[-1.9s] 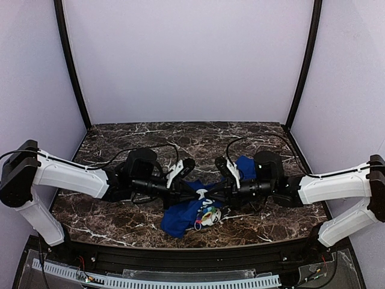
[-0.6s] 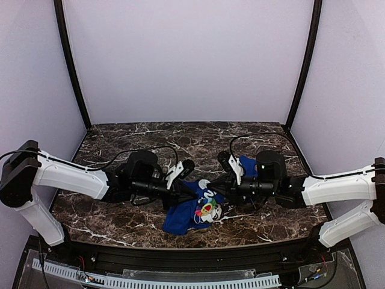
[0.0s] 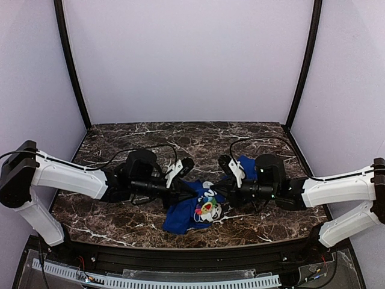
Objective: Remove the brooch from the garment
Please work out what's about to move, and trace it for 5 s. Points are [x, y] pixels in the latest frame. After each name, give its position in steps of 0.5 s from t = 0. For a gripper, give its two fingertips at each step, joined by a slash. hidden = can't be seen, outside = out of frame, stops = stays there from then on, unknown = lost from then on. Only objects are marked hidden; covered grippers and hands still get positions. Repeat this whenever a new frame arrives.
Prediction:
round white brooch: [208, 186] [216, 182] [216, 178] [209, 193] [205, 199] [203, 200] [204, 200] [202, 196] stops
multicolored flower brooch: [206, 207] [207, 206] [211, 219] stops
left gripper: [198, 193]/[198, 196] [199, 192]/[199, 195] [202, 197]/[203, 209] [193, 182]/[197, 203] [195, 189]/[196, 202] [198, 197]/[199, 203] [200, 200]/[200, 202] [198, 195]/[198, 197] stops
right gripper: [211, 186]/[211, 188] [218, 182]/[218, 184] [218, 178]/[218, 181] [212, 192]/[212, 195] [208, 198]/[208, 200] [207, 199]/[207, 201] [207, 198]/[206, 203] [208, 192]/[206, 204] [206, 188]/[204, 205] [203, 188]/[200, 203] [201, 188]/[198, 200]

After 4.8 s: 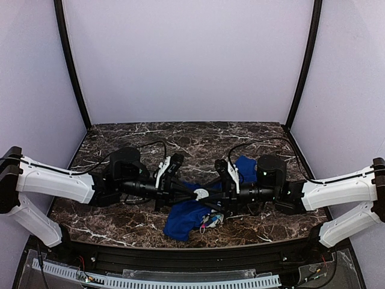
round white brooch: [201, 194] [200, 194] [200, 193] [199, 191] [198, 189] [198, 187] [199, 185] [200, 185] [200, 184] [200, 183] [194, 178]
left gripper: [197, 194]/[197, 197] [197, 194]/[197, 196] [196, 193]/[196, 195] [196, 191]/[196, 193] [195, 189]/[195, 192] [195, 187]/[195, 190] [196, 185]/[196, 188] [196, 185]/[196, 187] [197, 184]/[197, 186] [197, 183]/[197, 186] [191, 179]/[191, 181]
right gripper: [201, 188]/[199, 200] [200, 189]/[198, 200] [200, 189]/[198, 198] [199, 190]/[197, 196] [198, 190]/[196, 194] [197, 189]/[196, 192] [198, 188]/[197, 190] [198, 187]/[198, 189] [198, 186]/[198, 189] [199, 185]/[198, 187] [209, 174]/[205, 182]

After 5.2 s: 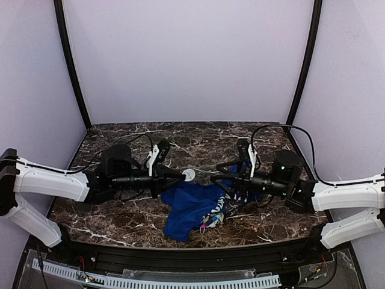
round white brooch: [188, 175] [160, 169] hidden hidden hidden hidden hidden hidden hidden hidden hidden
left gripper: [185, 176]/[185, 178] [159, 170]/[159, 173] [152, 174]/[152, 176] [151, 177]/[151, 180] [151, 177]/[151, 181] [154, 173]/[154, 184] [165, 174]/[165, 185] [176, 176]/[180, 192] [189, 187]/[197, 208] [197, 194]/[203, 212] [203, 200]/[205, 208]
right gripper: [217, 166]/[211, 178] [237, 159]/[223, 170] [244, 158]/[229, 170] [245, 158]/[230, 170] [245, 159]/[229, 171] [245, 159]/[229, 171] [246, 162]/[229, 173] [248, 165]/[230, 176] stops

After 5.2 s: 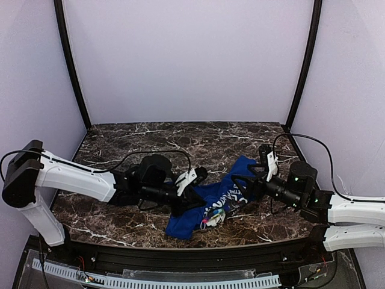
blue printed shirt: [209, 200] [210, 191] [209, 191] [208, 191] [208, 191] [208, 190] [208, 191] [209, 193] [210, 194] [209, 197] [208, 199]
multicolored flower brooch: [212, 216] [215, 182] [215, 180] [214, 178] [214, 178] [214, 179] [215, 180] [217, 181] [216, 184] [214, 189] [211, 193]
left gripper: [205, 202]/[205, 204] [206, 171]/[206, 172] [207, 170]/[207, 172] [207, 169]/[207, 171] [205, 169]/[205, 171] [203, 170]/[203, 172] [203, 175]/[203, 178] [200, 178]/[203, 187] [197, 180]/[203, 195] [200, 189]/[203, 197] [202, 196]/[202, 198]
right gripper: [248, 165]/[232, 176] [245, 167]/[231, 179] [231, 170]/[219, 181] [218, 173]/[207, 183] [211, 174]/[204, 182] [211, 174]/[208, 178] [213, 174]/[213, 178] [216, 176]/[215, 179] [216, 180]/[215, 183] [214, 185]/[213, 188] [212, 188]/[211, 192]

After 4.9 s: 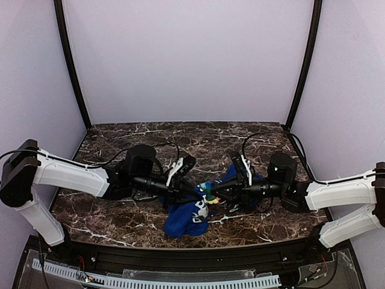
multicolored flower brooch: [211, 194] [211, 188] [211, 184] [210, 186] [210, 187] [210, 187] [209, 189] [213, 190] [215, 194] stops
left gripper: [202, 196]/[202, 199] [202, 191]/[202, 194] [203, 189]/[203, 191] [202, 190]/[202, 193] [202, 191]/[202, 193] [201, 191]/[201, 193] [199, 190]/[201, 194] [195, 182]/[203, 196] [197, 185]/[202, 199] [200, 188]/[202, 199] [203, 193]/[203, 197]
right gripper: [212, 190]/[211, 192] [214, 178]/[211, 188] [216, 176]/[205, 189] [214, 177]/[206, 186] [212, 177]/[205, 185] [209, 179]/[205, 185] [207, 180]/[206, 183] [211, 181]/[211, 184] [213, 184]/[212, 188] stops

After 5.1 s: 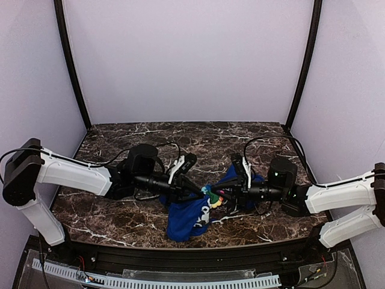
right gripper: [212, 187]/[211, 190] [210, 183]/[208, 189] [209, 181]/[205, 188] [208, 182]/[205, 188] [211, 183]/[206, 191] [212, 183]/[205, 194] [208, 184]/[202, 191] [205, 185]/[202, 190] [205, 185]/[202, 189] [205, 186]/[203, 191] [207, 185]/[203, 193]

